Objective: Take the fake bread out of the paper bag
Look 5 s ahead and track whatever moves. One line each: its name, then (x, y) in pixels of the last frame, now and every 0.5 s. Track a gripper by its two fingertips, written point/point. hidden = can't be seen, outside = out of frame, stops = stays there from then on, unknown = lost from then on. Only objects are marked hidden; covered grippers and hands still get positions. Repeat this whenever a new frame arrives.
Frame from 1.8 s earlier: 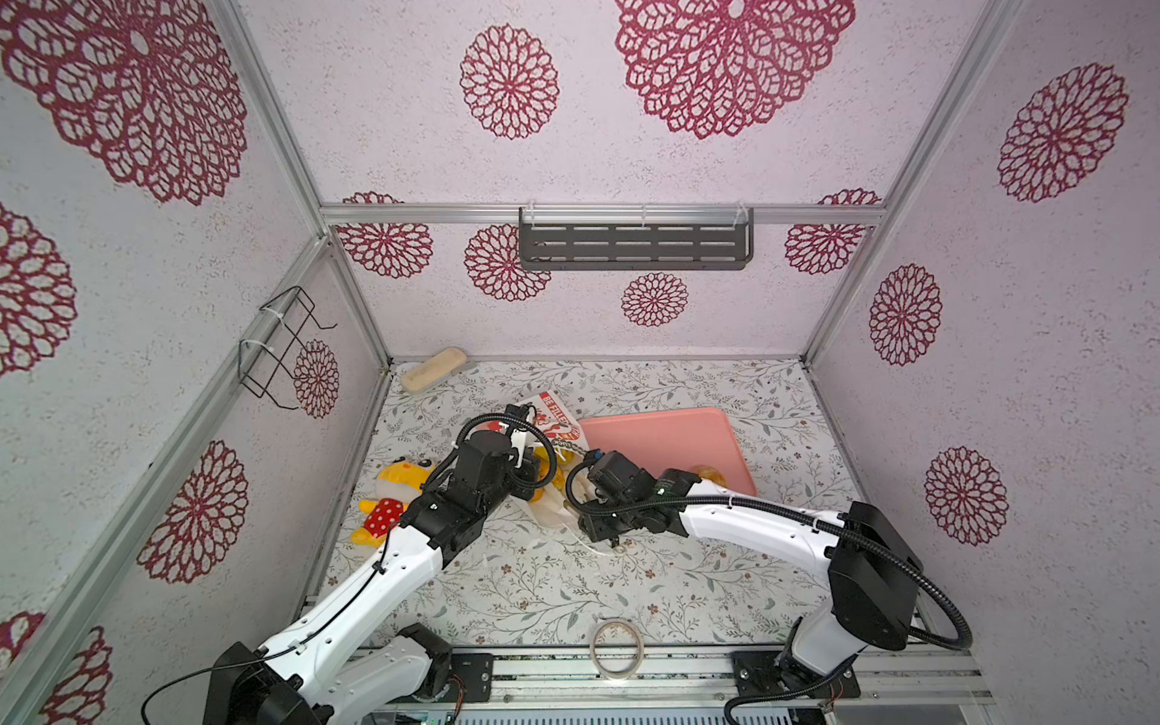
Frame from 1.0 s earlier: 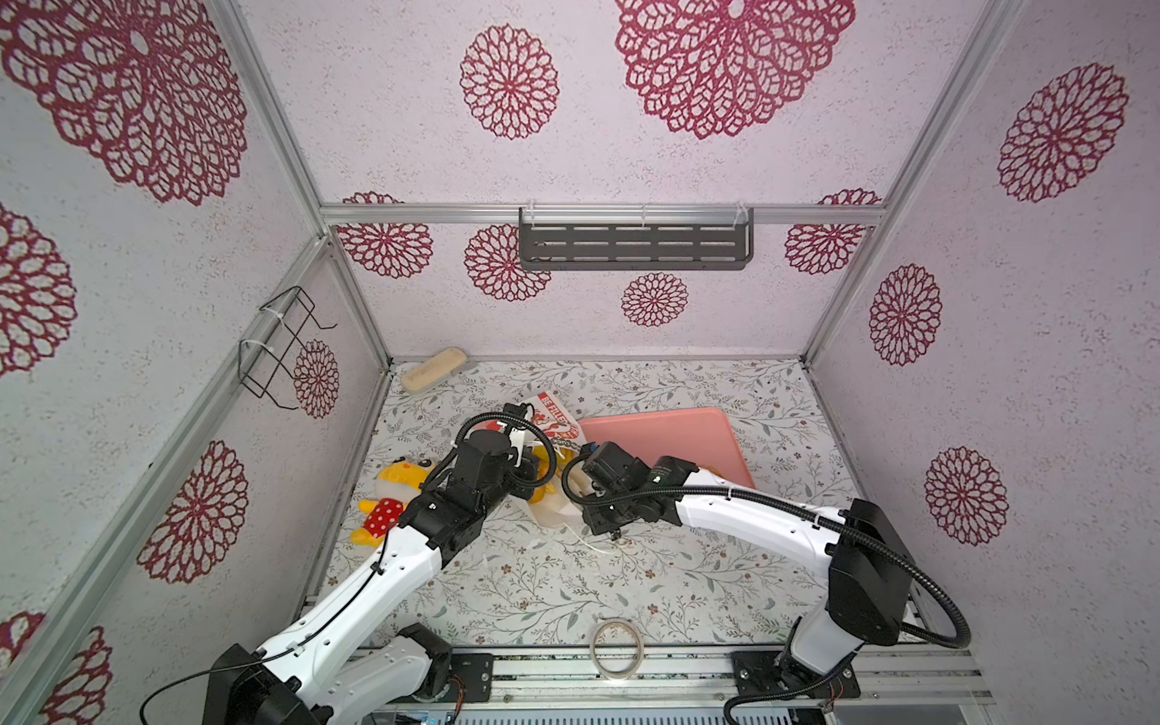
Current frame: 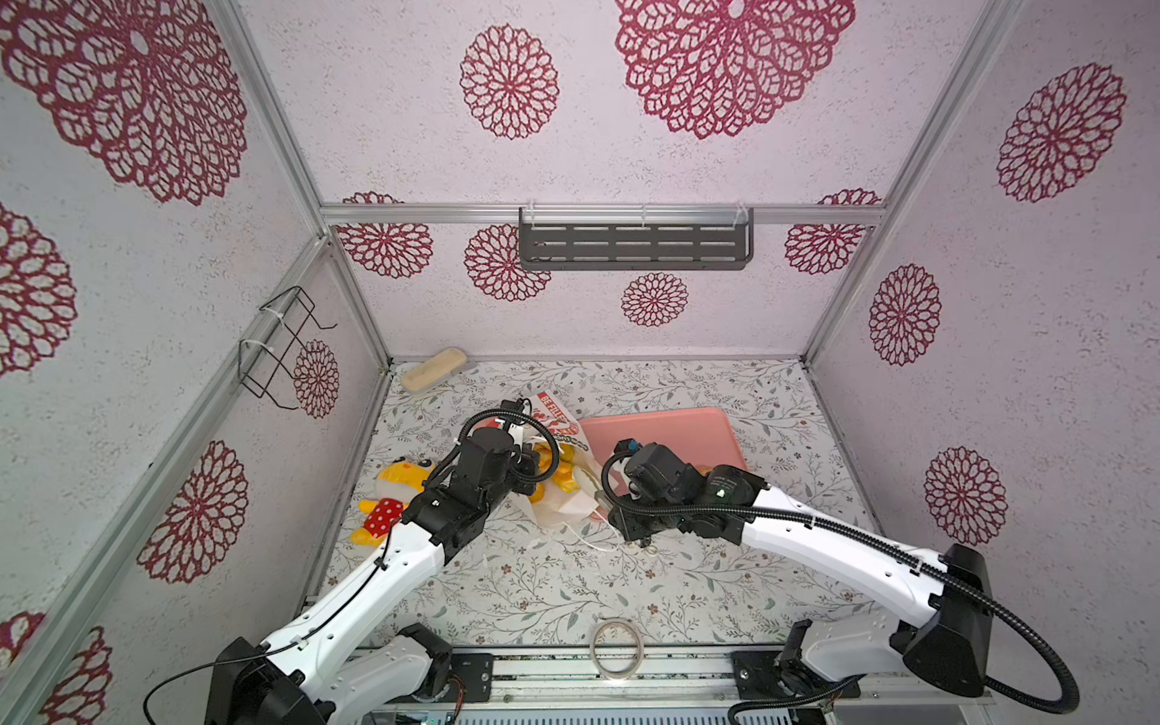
long twisted bread: (553, 466) (554, 468) (555, 469) (554, 469) (553, 468) (557, 472) (568, 488) (587, 496) (638, 451) (633, 441) (605, 464)
oval golden loaf: hidden hidden hidden hidden hidden hidden (521, 478) (513, 474) (503, 475) (496, 479) (493, 480)
white-tipped metal tongs: (596, 497) (595, 501) (593, 502) (589, 499) (580, 495) (583, 497) (607, 516) (637, 539) (669, 503) (654, 485) (628, 501)
robot's left gripper: (527, 447)/(529, 447) (528, 447)/(530, 447) (528, 448)/(529, 448) (528, 447)/(529, 448) (528, 448)/(529, 448) (526, 447)/(528, 448) (526, 446)/(528, 446) (511, 435)/(513, 435) (507, 436)/(509, 436) (491, 439)/(493, 439) (485, 435)/(487, 435)
robot's right gripper: (610, 521)/(622, 517) (612, 530)/(625, 526) (602, 527)/(622, 522) (596, 523)/(619, 516) (585, 523)/(604, 517) (593, 525)/(608, 520) (620, 538)/(635, 533) (648, 580)/(663, 574) (685, 518)/(701, 519) (655, 508)/(670, 510) (631, 520)/(646, 522)

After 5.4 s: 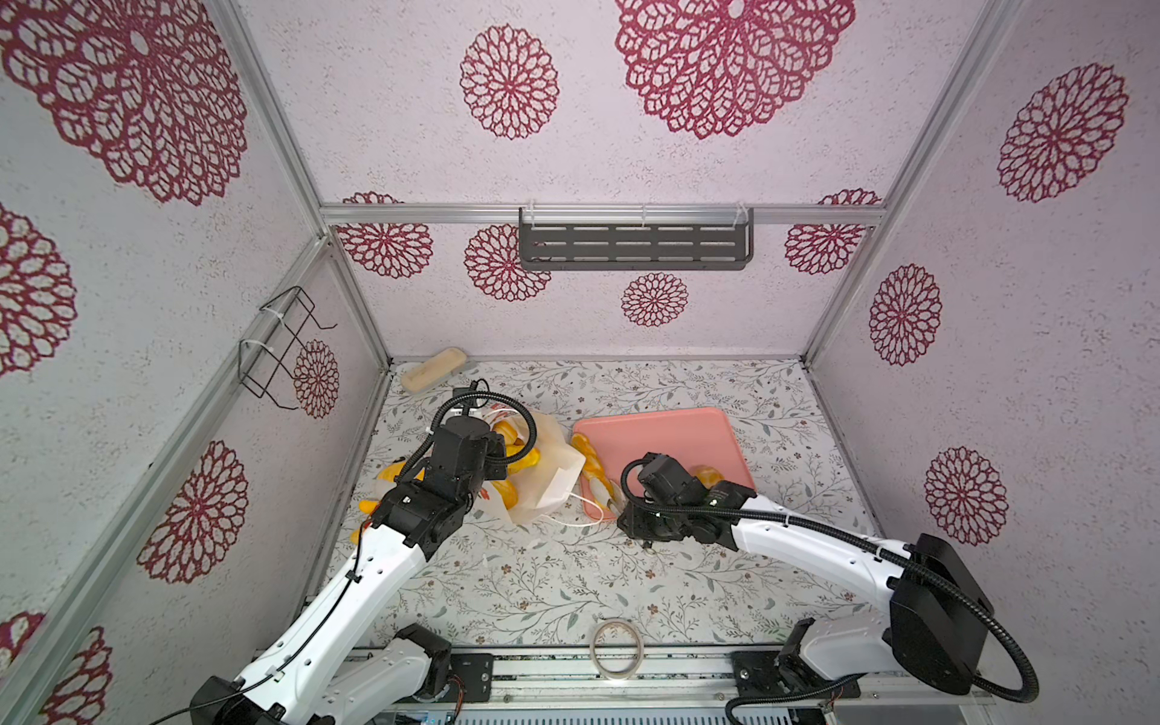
white-tipped metal tongs: (616, 506) (633, 504) (618, 502) (634, 497) (631, 502) (593, 498) (566, 491) (562, 494) (557, 498) (552, 494) (556, 484)
robot's left gripper: (485, 436)/(487, 435) (486, 436)/(488, 436) (486, 436)/(488, 436) (490, 437)/(491, 437) (502, 444)/(504, 444) stops
robot's right gripper: (620, 523)/(634, 525) (633, 521)/(647, 524) (622, 517)/(645, 521) (632, 510)/(652, 512) (634, 524)/(651, 521) (583, 533)/(601, 528) (569, 508)/(584, 513) (558, 506)/(569, 518) (554, 509)/(563, 523) (546, 499)/(554, 516) (552, 486)/(559, 502)

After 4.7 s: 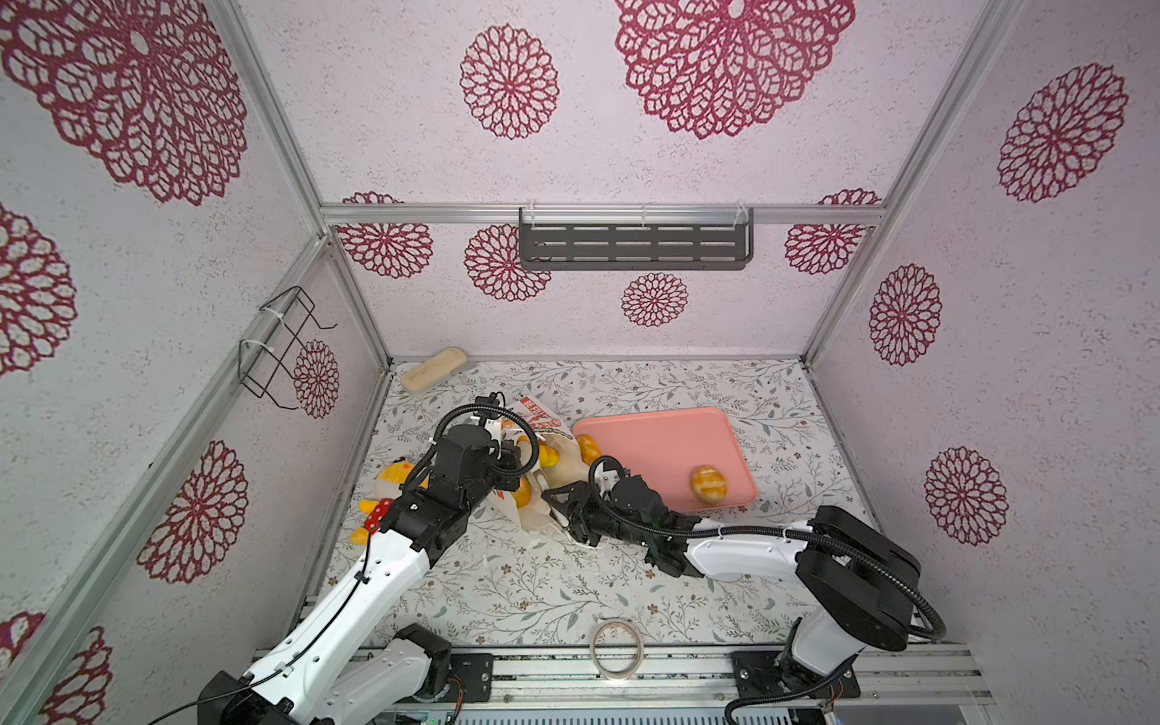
small yellow croissant: (542, 455) (540, 453) (540, 454) (554, 467) (595, 480) (621, 452) (616, 457) (624, 455) (628, 455) stops
white-tipped metal tongs: (551, 491) (558, 480) (560, 485) (585, 509) (632, 520) (650, 480) (644, 478) (649, 477) (653, 478) (671, 472) (630, 485)
robot's right gripper: (544, 494)/(551, 510) (556, 483)/(562, 497) (560, 494)/(564, 502) (578, 535)/(585, 540) (642, 532)/(650, 535) (647, 491)/(656, 493) (646, 490)/(655, 490) (652, 490)/(667, 490) (659, 494)/(681, 494) (672, 481)/(692, 481) (639, 495)/(654, 492)

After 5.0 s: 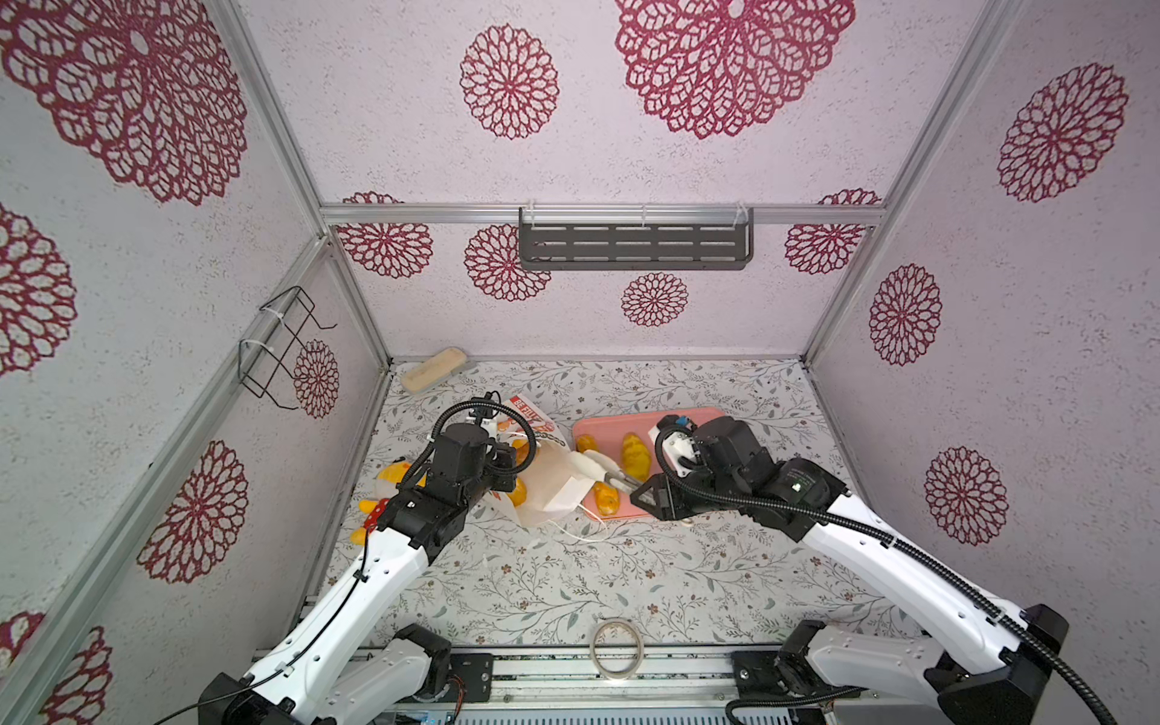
oval golden loaf: (506, 480) (507, 482) (508, 482) (509, 482) (510, 481) (518, 485) (543, 504) (589, 505) (617, 492) (639, 477) (661, 462)
white-tipped metal tongs: (627, 486) (575, 504) (561, 498) (549, 493) (547, 495) (566, 499) (600, 532) (648, 546) (665, 533) (674, 515) (683, 497)
robot's right gripper: (632, 499)/(647, 496) (583, 517)/(599, 513) (560, 514)/(579, 510) (547, 508)/(567, 503) (550, 509)/(563, 506) (573, 509)/(586, 506) (608, 541)/(621, 537) (659, 570)/(673, 567) (701, 528)/(715, 529) (709, 497)/(724, 501) (687, 505)/(701, 509)

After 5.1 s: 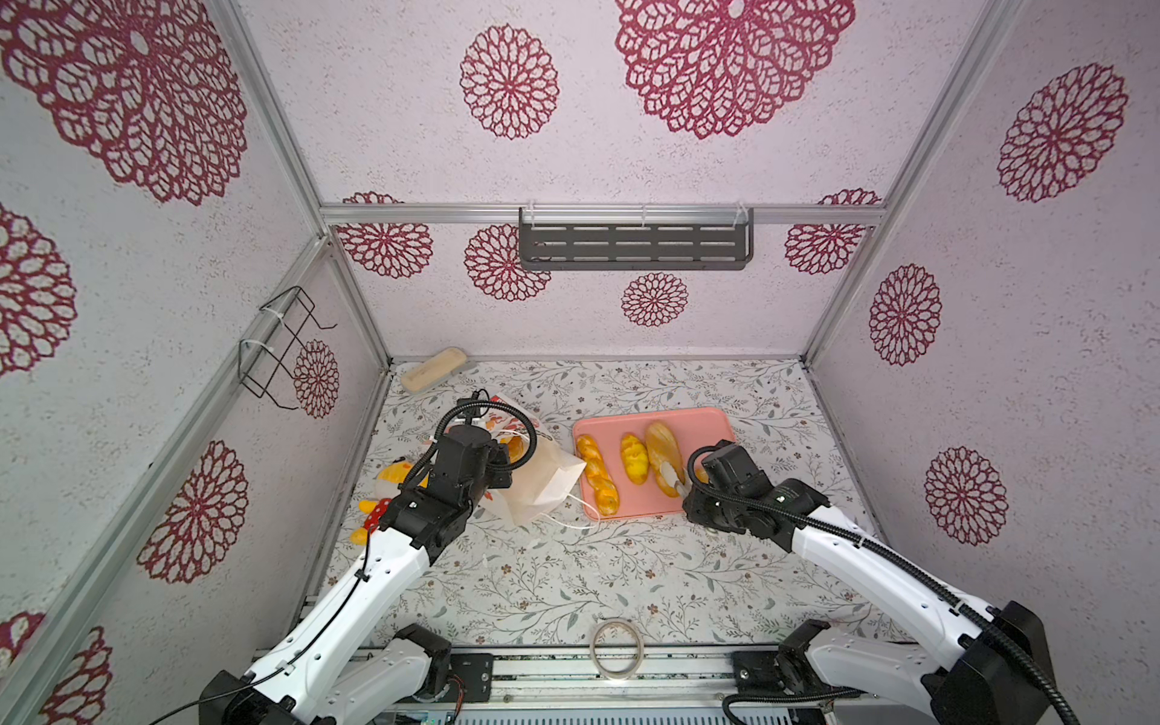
oval golden loaf: (665, 459) (660, 460) (655, 461) (652, 463) (652, 464) (651, 464) (651, 464) (651, 464) (660, 466) (659, 474) (648, 475)
white-tipped metal tongs: (685, 493) (680, 497) (675, 501) (672, 511) (672, 528) stops
robot's right gripper: (685, 505)/(699, 509) (670, 509)/(683, 513) (669, 513)/(687, 517) (669, 511)/(694, 517) (672, 492)/(695, 495) (663, 530)/(696, 533) (659, 559)/(699, 564) (656, 558)/(691, 556) (675, 556)/(693, 554) (682, 539)/(704, 537) (679, 553)/(700, 551)

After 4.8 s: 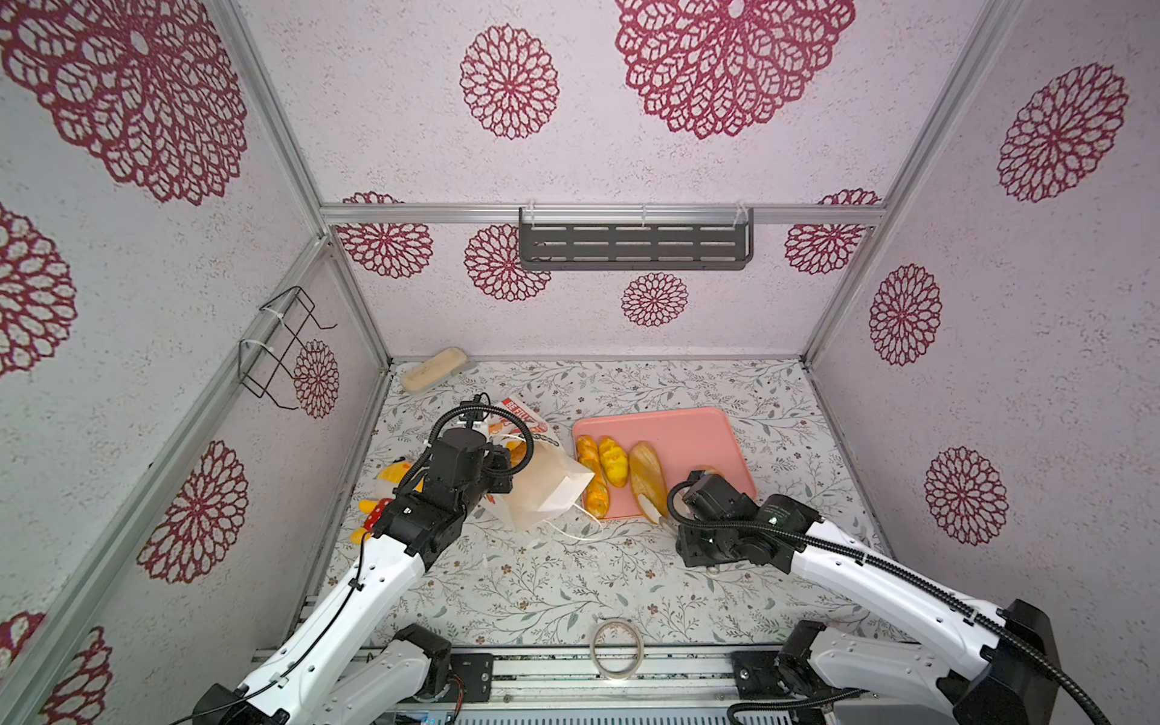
white-tipped metal tongs: (678, 531) (683, 520) (685, 514) (686, 509) (674, 506) (609, 517) (569, 511) (560, 489) (553, 474) stops
robot's right gripper: (678, 548)/(701, 546) (679, 538)/(695, 538) (671, 523)/(697, 523) (681, 524)/(707, 524) (684, 511)/(706, 511) (612, 541)/(630, 534) (570, 523)/(587, 522) (551, 487)/(567, 493) (547, 482)/(563, 492) stops

